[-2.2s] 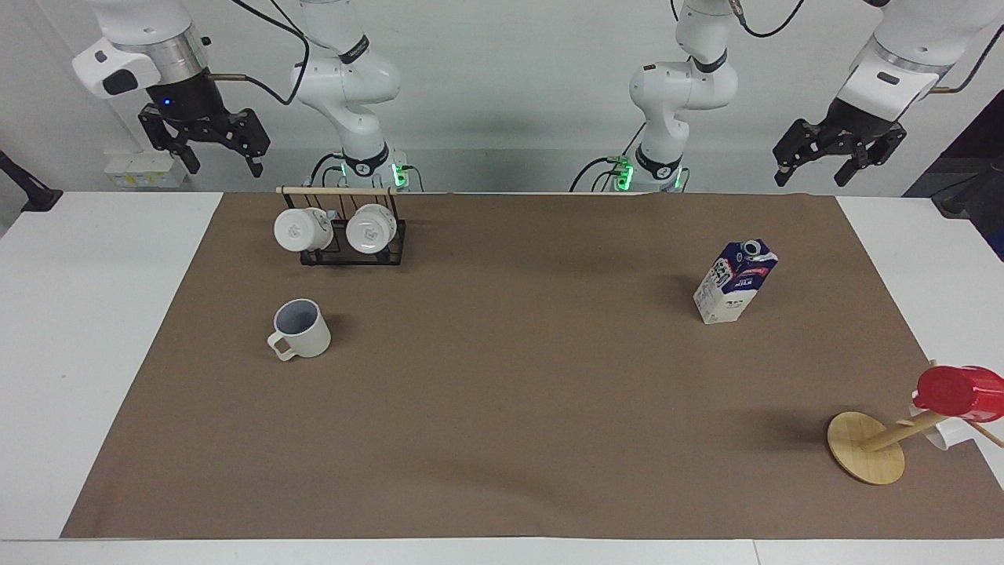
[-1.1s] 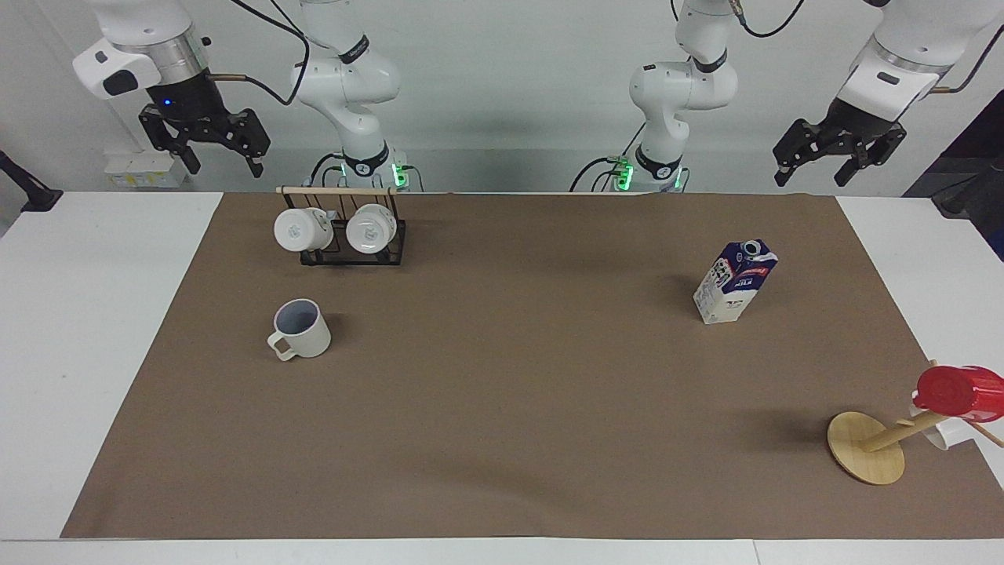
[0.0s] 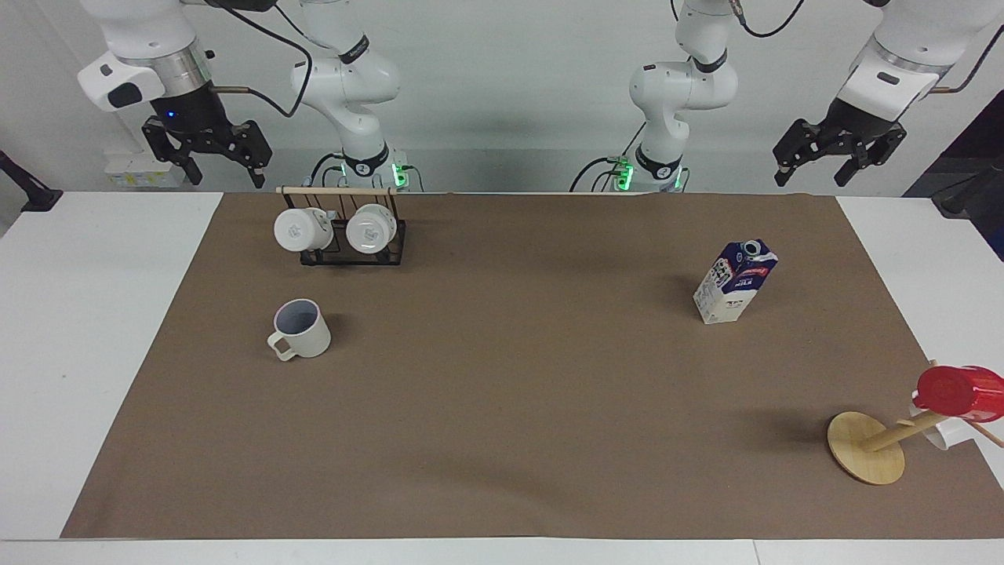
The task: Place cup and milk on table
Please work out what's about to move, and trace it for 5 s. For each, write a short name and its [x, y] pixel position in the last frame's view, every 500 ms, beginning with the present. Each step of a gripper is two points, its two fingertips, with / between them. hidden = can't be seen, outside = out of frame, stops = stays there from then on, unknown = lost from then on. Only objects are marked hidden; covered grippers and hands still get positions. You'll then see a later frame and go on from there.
white mug: [301, 328] [301, 328] [301, 328] [301, 328] [301, 328] [301, 328] [302, 328] [311, 325] [370, 311] [435, 300] [485, 301]
robot's left gripper: [783, 182]/[839, 181] [783, 182]/[839, 181] [783, 182]/[839, 181] [783, 181]/[838, 180] [789, 180]/[843, 179] [804, 180]/[857, 177] [799, 181]/[853, 179] [781, 208]/[833, 206] [772, 222]/[821, 219] [753, 238]/[800, 235] [740, 246]/[784, 244]
robot's right gripper: [199, 181]/[258, 184] [239, 241]/[296, 243] [274, 297]/[325, 297] [291, 312]/[338, 312] [295, 319]/[340, 318] [302, 323]/[339, 322] [322, 325]/[324, 325] [332, 324]/[334, 324] [385, 307]/[387, 307] [459, 297]/[462, 297] [509, 300]/[511, 300]

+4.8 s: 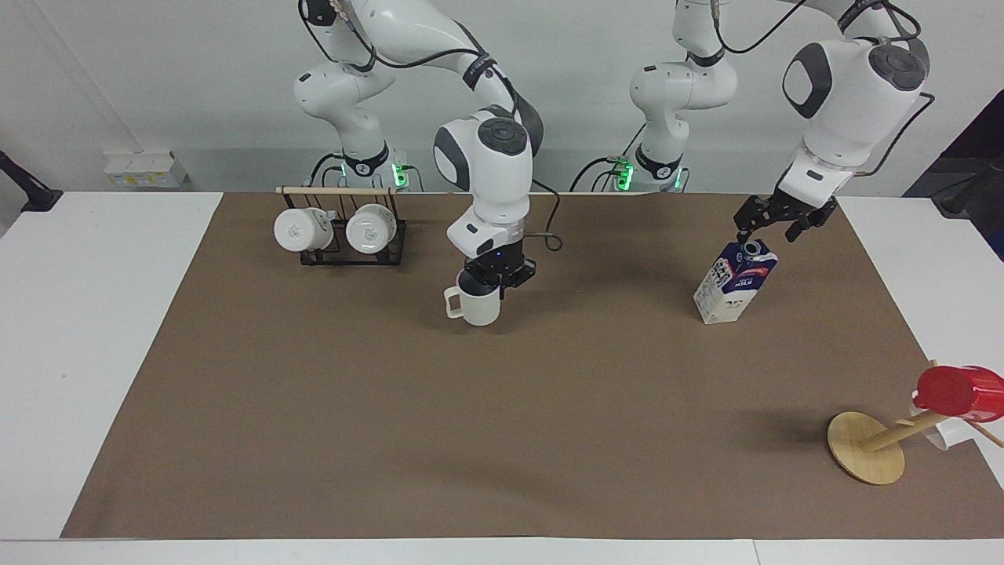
white mug: [477, 298] [502, 307] [508, 310] stops
blue and white milk carton: [734, 282] [734, 282] [734, 282] [733, 282] [734, 284] [700, 282] [634, 277] [597, 287] [585, 293] stops
robot's left gripper: [743, 241]/[789, 238] [730, 256]/[773, 254] [724, 263]/[763, 261] [730, 267]/[752, 266] [733, 267]/[752, 266] [704, 264]/[723, 264] [629, 256]/[648, 255] [589, 269]/[608, 269] [580, 277]/[599, 277] [572, 274]/[612, 272] [584, 240]/[629, 237]
robot's right gripper: [497, 297]/[499, 298] [523, 306]/[525, 306] [531, 310]/[533, 310] [530, 311]/[532, 311] [516, 308]/[546, 309] [494, 297]/[539, 300] [443, 269]/[492, 273] [363, 235]/[416, 238] [295, 213]/[348, 215] [245, 209]/[295, 213] [223, 206]/[273, 210]

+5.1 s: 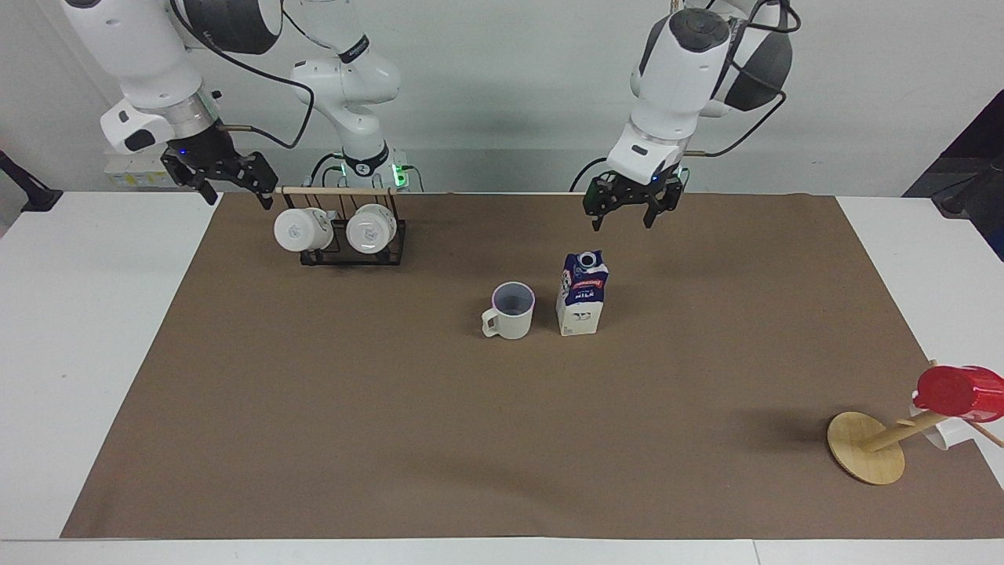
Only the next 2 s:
robot's left gripper: [598, 229]/[645, 226] [715, 199]/[767, 199] [770, 171]/[825, 172] [778, 170]/[833, 170] [774, 160]/[831, 162]
robot's right gripper: [215, 202]/[267, 206] [192, 163]/[250, 167] [199, 145]/[258, 147] [210, 150]/[269, 151] [218, 162]/[275, 163]

